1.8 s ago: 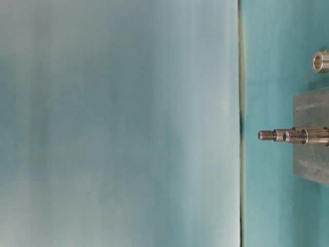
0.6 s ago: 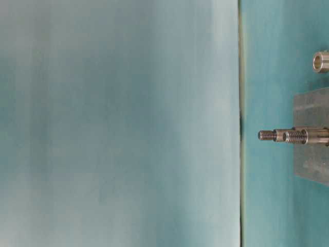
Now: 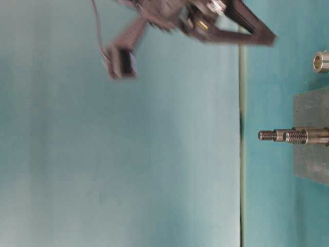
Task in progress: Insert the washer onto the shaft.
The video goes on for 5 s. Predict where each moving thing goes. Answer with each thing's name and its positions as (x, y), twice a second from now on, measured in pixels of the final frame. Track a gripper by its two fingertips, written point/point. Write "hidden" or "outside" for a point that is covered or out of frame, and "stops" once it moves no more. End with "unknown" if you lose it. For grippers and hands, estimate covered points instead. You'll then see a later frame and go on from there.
small brass washer: (322, 62) (322, 62) (322, 62) (322, 62) (322, 62) (289, 85) (247, 125) (249, 133) (260, 135) (275, 135) (289, 135)
robot's right gripper: (271, 42)/(268, 43) (308, 62)/(282, 68) outside/(301, 66) outside/(306, 72) (328, 61)/(315, 65) (300, 83)/(288, 84) (242, 133)/(233, 133) (258, 136)/(248, 136) (264, 138)/(253, 138) (273, 138)/(253, 137) (275, 140)/(250, 139)

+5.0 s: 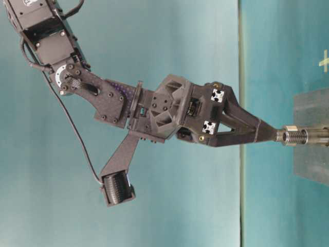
large brass washer: hidden hidden hidden hidden hidden hidden hidden (270, 134) (281, 135) (295, 137) (322, 137)
robot's right gripper: (275, 141)/(250, 139) (295, 74)/(267, 81) outside/(321, 59) outside outside outside (286, 101)/(274, 100) (278, 136)/(267, 133) (292, 139)/(279, 136) (304, 142)/(290, 139) outside/(293, 139)

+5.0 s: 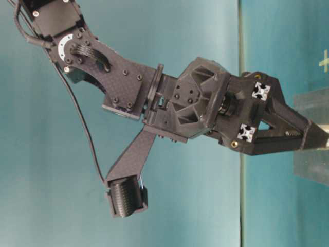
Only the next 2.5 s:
robot's right gripper: (328, 147)/(292, 139) outside/(301, 143) outside/(316, 138) (257, 132)/(239, 126) (245, 94)/(233, 95) (251, 52)/(242, 57)

